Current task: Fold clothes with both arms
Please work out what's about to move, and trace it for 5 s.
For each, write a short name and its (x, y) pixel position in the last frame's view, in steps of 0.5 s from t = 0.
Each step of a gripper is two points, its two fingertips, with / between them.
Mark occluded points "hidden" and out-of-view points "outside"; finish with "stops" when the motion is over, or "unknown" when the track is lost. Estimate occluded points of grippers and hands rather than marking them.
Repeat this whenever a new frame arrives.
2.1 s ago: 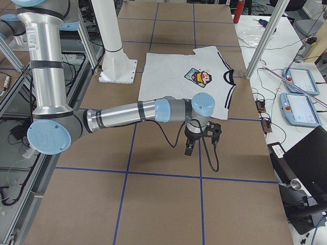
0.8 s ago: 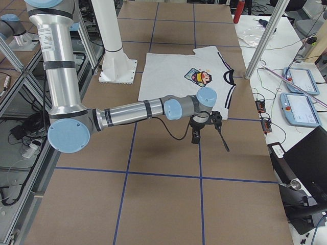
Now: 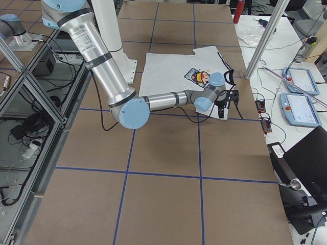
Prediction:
robot's left gripper: outside outside outside outside outside outside outside outside outside outside outside/(195, 1)
robot's right gripper: (223, 106)/(222, 118) (231, 110)/(229, 120) (230, 113)/(227, 122) (227, 115)/(225, 123) (226, 118)/(225, 122) (227, 117)/(227, 117) (228, 112)/(228, 112) (225, 93)/(225, 93) (224, 86)/(224, 86) (225, 87)/(224, 88) (224, 79)/(223, 85)

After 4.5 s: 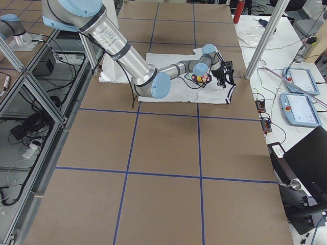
robot's left gripper: outside outside/(195, 1) (202, 12)/(202, 16) (208, 28)/(209, 31) (211, 37)/(212, 40) (213, 43)/(214, 45) (214, 46)/(215, 48) (214, 47)/(214, 47) (216, 45)/(216, 45) (215, 54)/(215, 54) (220, 59)/(220, 59)
robot's right gripper: (225, 87)/(224, 88) (224, 79)/(223, 85) (213, 76)/(212, 86) (203, 75)/(202, 87) (199, 75)/(198, 87) (198, 78)/(197, 90) (198, 79)/(197, 91) (198, 79)/(197, 91) (198, 79)/(197, 90) (199, 80)/(197, 92) (199, 82)/(198, 94)

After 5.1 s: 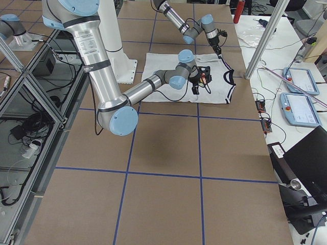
robot's left gripper: (220, 59)/(220, 59) (214, 57)/(216, 57) (194, 55)/(197, 53) (188, 48)/(190, 45) (188, 47)/(190, 44) (189, 47)/(191, 44) (188, 48)/(190, 45) (188, 47)/(190, 45) (186, 47)/(188, 44) (171, 46)/(174, 45) (152, 49)/(155, 52)
robot's right gripper: (199, 82)/(198, 94) (201, 80)/(199, 92) (183, 72)/(179, 82) (157, 76)/(151, 84) (146, 90)/(138, 97) (142, 96)/(134, 102) (142, 97)/(135, 102) (141, 98)/(136, 102) (139, 98)/(139, 98) (139, 94)/(139, 94) (136, 92)/(136, 92)

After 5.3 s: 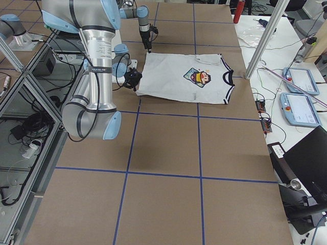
white printed T-shirt: (185, 78) (185, 78) (185, 78) (185, 78) (185, 78) (182, 77) (178, 75) (180, 76) (184, 77) (191, 77) (197, 77)
robot's left gripper: (146, 49)/(150, 53) (145, 51)/(148, 54) (145, 51)/(148, 54) (146, 53)/(147, 54) (147, 53)/(147, 53) (145, 49)/(145, 49) (138, 42)/(138, 42) (146, 39)/(146, 39) (169, 42)/(169, 42) (188, 42)/(188, 42) (201, 45)/(201, 45)
robot's right gripper: (135, 91)/(135, 91) (136, 91)/(136, 91) (137, 91)/(137, 91) (137, 91)/(137, 91) (137, 91)/(137, 91) (133, 90)/(133, 90) (130, 84)/(130, 84) (143, 83)/(143, 83) (163, 80)/(163, 80) (185, 85)/(185, 85) (204, 90)/(203, 90)

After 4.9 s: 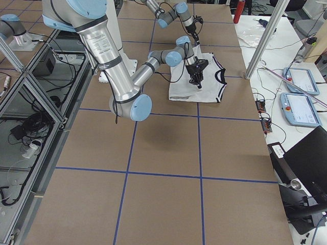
white printed T-shirt: (197, 77) (197, 78) (198, 78) (199, 79) (199, 79) (199, 79) (199, 79) (199, 79) (199, 79) (194, 80) (189, 82)
robot's left gripper: (199, 44)/(199, 44) (205, 48)/(205, 48) (206, 49)/(206, 49) (207, 48)/(208, 49) stops
robot's right gripper: (201, 89)/(201, 89) (210, 95)/(210, 95) (213, 97)/(213, 97) (214, 96)/(212, 99) (203, 89)/(197, 97) (192, 91)/(184, 99) (184, 93)/(176, 101) (182, 96)/(173, 104) (180, 100)/(175, 104) (177, 101)/(176, 101) (166, 97)/(165, 97)

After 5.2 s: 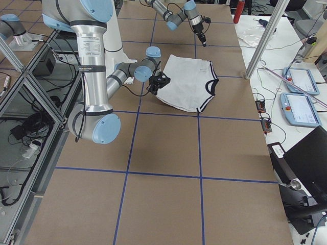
white printed T-shirt: (187, 83) (171, 87) (161, 89) (155, 90) (153, 90) (153, 90) (154, 90) (156, 89) (158, 88) (165, 84) (181, 74)
robot's left gripper: (205, 46)/(205, 47) (196, 47)/(196, 48) (187, 47)/(188, 47) (173, 51)/(175, 51) (162, 54)/(166, 56) (153, 57)/(158, 60) (152, 59)/(157, 62) (155, 60)/(158, 62) (160, 60)/(160, 60) (179, 52)/(179, 52) (205, 50)/(205, 50)
robot's right gripper: (156, 94)/(156, 95) (134, 91)/(134, 91) (118, 88)/(118, 88) (125, 84)/(119, 87) (163, 75)/(154, 81) (179, 75)/(171, 83) stops

